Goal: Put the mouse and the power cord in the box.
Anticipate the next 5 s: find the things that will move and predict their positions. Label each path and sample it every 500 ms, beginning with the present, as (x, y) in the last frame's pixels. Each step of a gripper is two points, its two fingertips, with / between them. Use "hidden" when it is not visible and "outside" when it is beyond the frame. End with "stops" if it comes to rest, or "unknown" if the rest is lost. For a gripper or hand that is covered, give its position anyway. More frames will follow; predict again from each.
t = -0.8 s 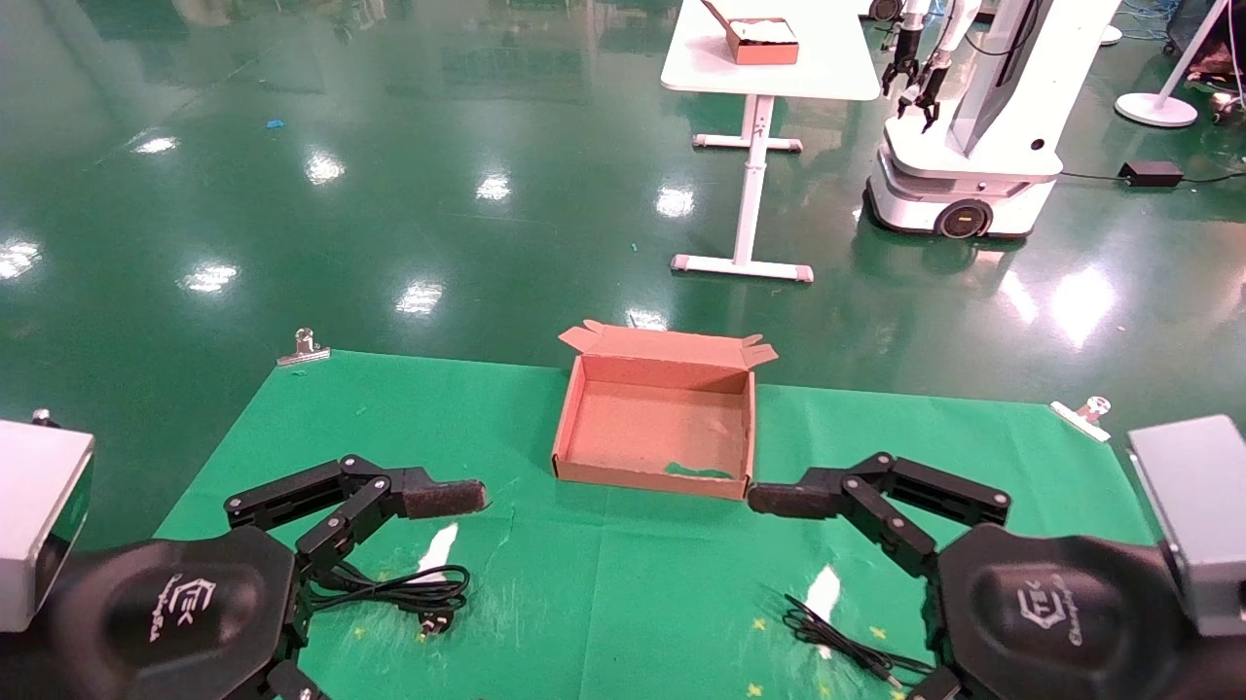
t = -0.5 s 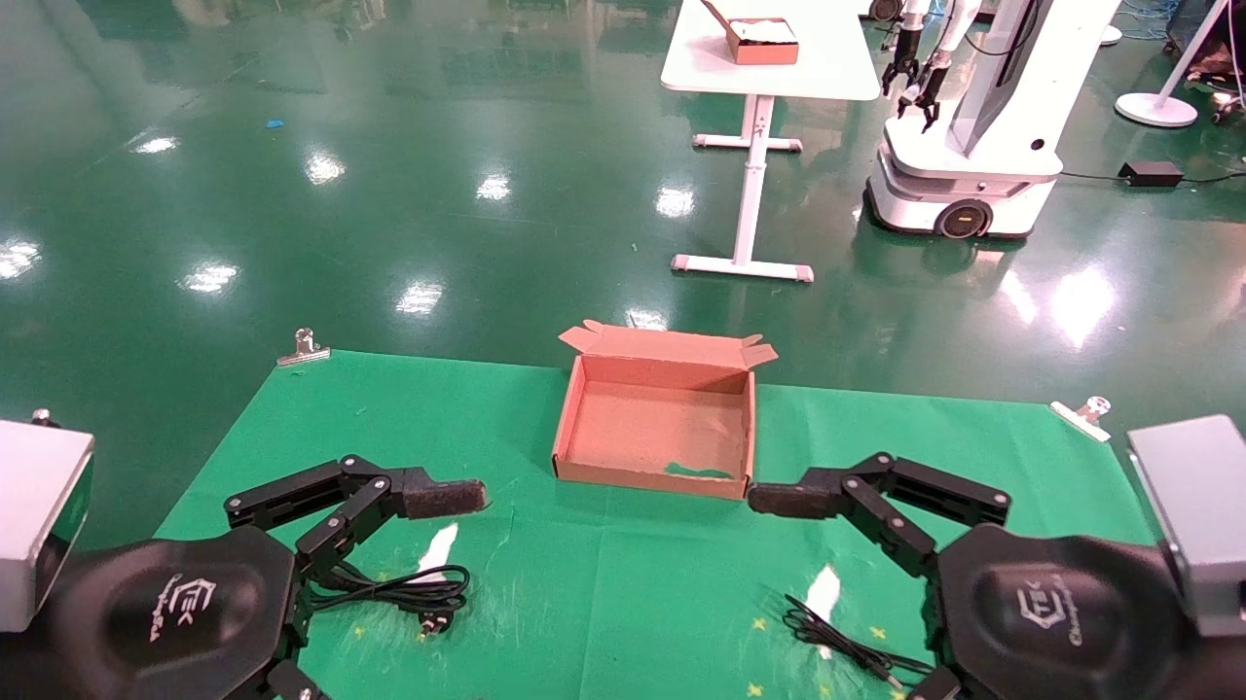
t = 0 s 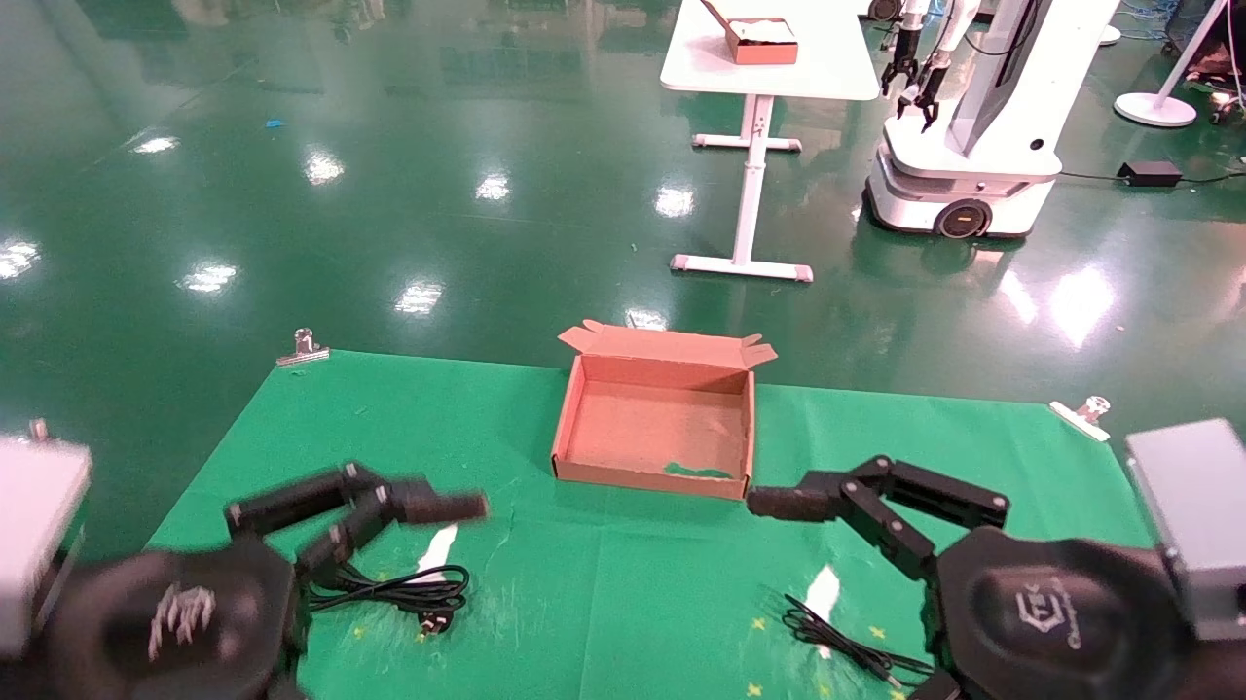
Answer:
black coiled power cord: (387, 591) (387, 591) (387, 591) (387, 591) (387, 591) (388, 591) (392, 591) (401, 589) (469, 431) (532, 177) (500, 204)
black wired mouse: hidden hidden (987, 649) (987, 649) (987, 649) (987, 649) (987, 649) (989, 645) (923, 537) (687, 344) (644, 449)
robot's left gripper: outside/(485, 569) outside/(445, 612) (383, 637)/(406, 555) (369, 620)/(392, 544) (364, 629)/(389, 554) (370, 623)/(391, 559) (380, 608)/(391, 574) (392, 597)/(395, 584) (476, 448)/(472, 439) (533, 191)/(525, 185) (515, 222)/(509, 214)
robot's right gripper: (771, 686)/(780, 528) (845, 698)/(849, 585) (879, 652)/(881, 567) (871, 656)/(869, 576) (882, 666)/(875, 585) (876, 659)/(871, 590) (869, 642)/(866, 605) (867, 621)/(867, 609) (900, 455)/(903, 448) (749, 313)/(754, 307) (684, 396)/(688, 390)

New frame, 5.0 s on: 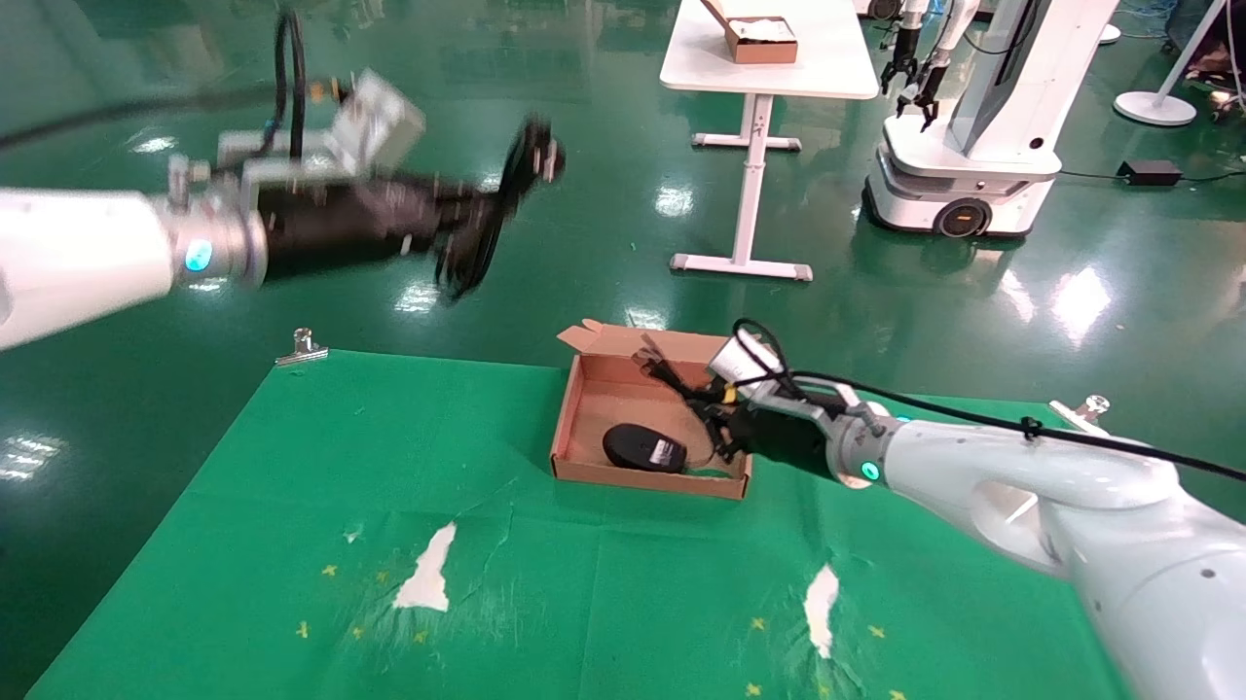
black coiled power cord: (500, 204) (548, 300) (587, 353) (621, 378) (654, 402) (664, 419) (658, 428) stops
robot's left gripper: (515, 222)/(509, 214) (550, 318)/(545, 310) (640, 406)/(639, 396) (676, 412)/(677, 402) (683, 372)/(682, 361) (688, 423)/(681, 395) (685, 484)/(661, 426) (642, 522)/(609, 436) (544, 602)/(524, 472) outside/(461, 529) outside/(465, 525)
robot's right gripper: (684, 396)/(688, 390) (704, 381)/(711, 372) (830, 253)/(855, 227) (932, 255)/(981, 201) (945, 226)/(1009, 165) (918, 214)/(981, 148) (880, 267)/(935, 192) (834, 361)/(876, 269) (785, 522)/(809, 395) (757, 695)/(765, 519) (759, 681)/(768, 509)

